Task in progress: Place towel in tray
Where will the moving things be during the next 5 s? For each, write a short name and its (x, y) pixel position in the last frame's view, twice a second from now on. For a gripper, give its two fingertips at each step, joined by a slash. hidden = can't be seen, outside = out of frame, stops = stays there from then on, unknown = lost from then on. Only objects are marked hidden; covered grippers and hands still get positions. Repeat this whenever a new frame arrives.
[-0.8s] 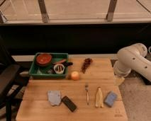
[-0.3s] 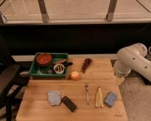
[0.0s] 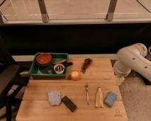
robot's right gripper: (116, 86)/(113, 72) (116, 86)/(113, 72) (116, 86)/(113, 72) (116, 86)/(113, 72) (110, 86)/(105, 72) (93, 86)/(87, 72) (90, 86)/(84, 73) (88, 87)/(82, 74) (73, 93)/(66, 81) (59, 99)/(50, 88) (56, 103)/(47, 92)

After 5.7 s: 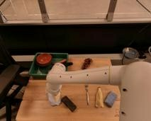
light blue-grey towel: (54, 98) (54, 98) (54, 99) (54, 98) (53, 94) (51, 78) (51, 69) (51, 67) (52, 66) (49, 63) (46, 66)
robot's right gripper: (56, 102)/(46, 92) (57, 103)/(47, 94) (56, 104)/(49, 97) (53, 101)/(52, 100) (53, 96)/(52, 96) (52, 82)/(51, 81) (50, 69)/(50, 68) (52, 68)/(51, 68) (52, 67)/(50, 65) (52, 68)/(43, 59) (51, 69)/(42, 59)

